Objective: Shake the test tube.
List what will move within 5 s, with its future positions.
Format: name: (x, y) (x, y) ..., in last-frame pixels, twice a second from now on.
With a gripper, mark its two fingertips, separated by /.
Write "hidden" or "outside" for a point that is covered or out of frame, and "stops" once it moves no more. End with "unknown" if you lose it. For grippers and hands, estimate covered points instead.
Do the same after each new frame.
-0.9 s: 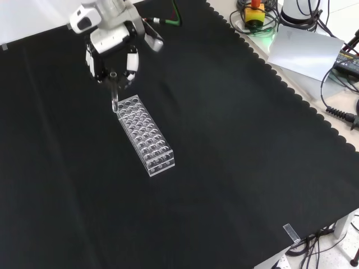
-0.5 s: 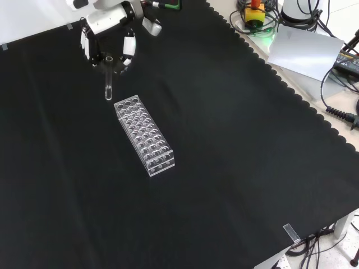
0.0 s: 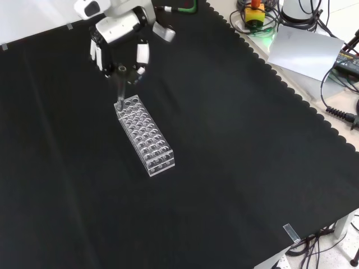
clear glass test tube: (121, 89) (117, 69) (112, 49) (108, 30) (119, 50) (130, 71) (129, 70) (121, 56) (112, 42) (110, 42) (123, 68)
white and black robot gripper: (117, 77)/(126, 78) (112, 58)/(122, 59) (108, 38)/(118, 40) (104, 19)/(113, 20) (115, 39)/(125, 40) (126, 59)/(136, 60) (125, 59)/(135, 60) (117, 45)/(126, 47) (108, 32)/(117, 33) (106, 32)/(115, 33) (119, 57)/(128, 59)

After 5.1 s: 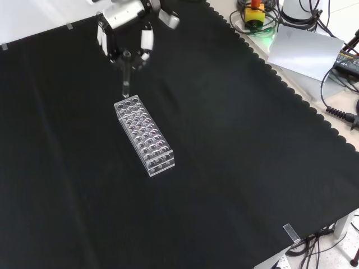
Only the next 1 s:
clear glass test tube: (126, 75) (144, 93) (138, 90)
white and black robot gripper: (122, 63)/(131, 64) (139, 81)/(149, 82) (134, 78)/(144, 79)

